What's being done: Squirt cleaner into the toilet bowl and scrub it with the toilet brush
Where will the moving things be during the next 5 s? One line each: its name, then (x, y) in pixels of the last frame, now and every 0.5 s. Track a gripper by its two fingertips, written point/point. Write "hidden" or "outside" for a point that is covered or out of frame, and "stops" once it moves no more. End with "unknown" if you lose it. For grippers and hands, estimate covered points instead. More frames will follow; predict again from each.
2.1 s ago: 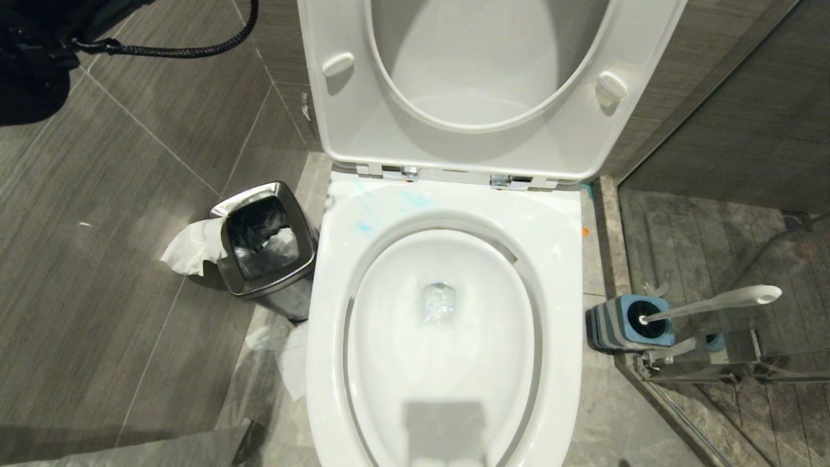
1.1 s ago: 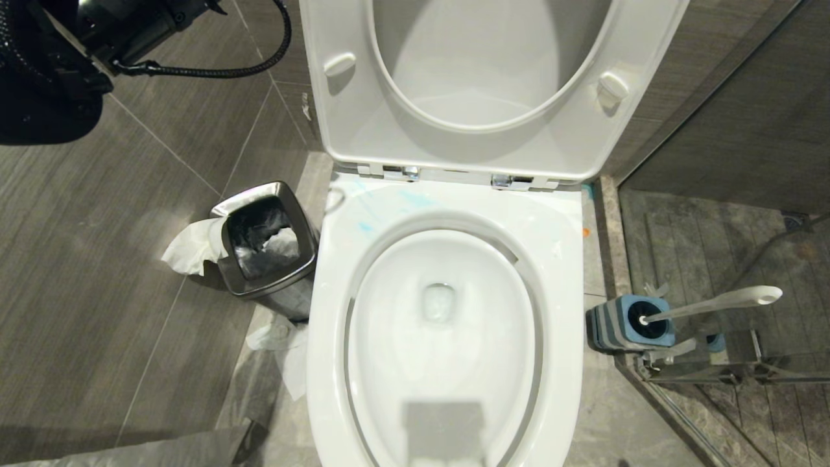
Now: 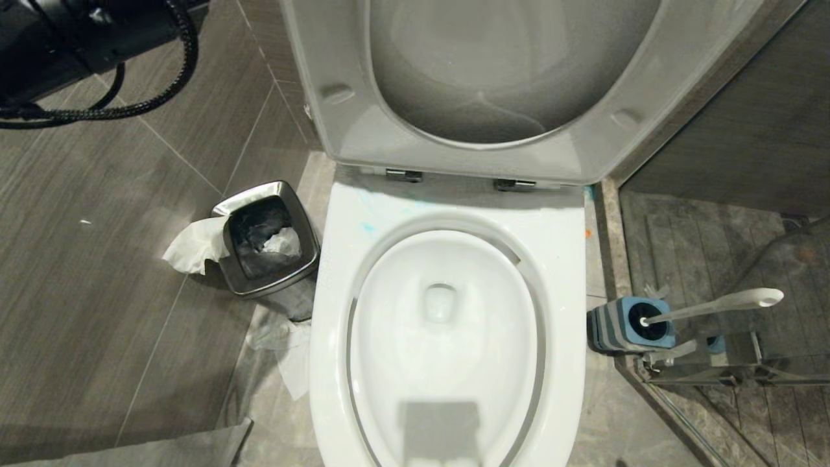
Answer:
white toilet lid: (501, 70) (518, 68) (511, 67) (503, 67) (496, 93) (488, 142) (474, 183) (466, 203) (464, 214) (465, 226) (464, 242)
white toilet seat ring: (498, 80) (517, 85) (516, 172) (514, 265) (502, 300) (482, 283) (465, 273) (458, 280) (456, 292) (456, 303) (455, 315)
robot's left gripper: outside (296, 72)/(297, 71) outside outside outside outside outside outside outside (297, 120)/(299, 120) (367, 187)/(368, 188)

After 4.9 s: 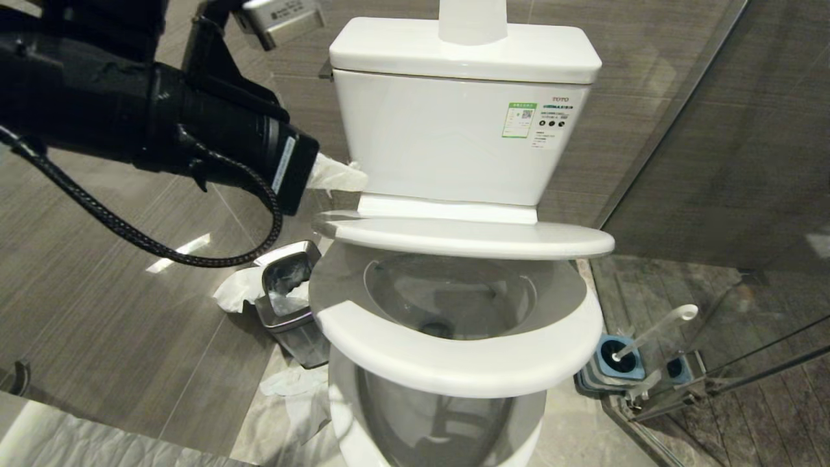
white toilet lid: (464, 237) (460, 276) (459, 335) (453, 345) (446, 349) stops
white toilet seat ring: (455, 314) (455, 324) (454, 344) (450, 351) (444, 355) stops
robot's left gripper: (362, 178)/(364, 179) (383, 254)/(385, 255) (385, 321)/(386, 323) (393, 339)/(394, 340) (406, 362)/(407, 363) (408, 376)/(409, 377) (409, 355)/(410, 356) (354, 268)/(355, 269) (263, 140)/(265, 140) (33, 31)/(36, 31) outside

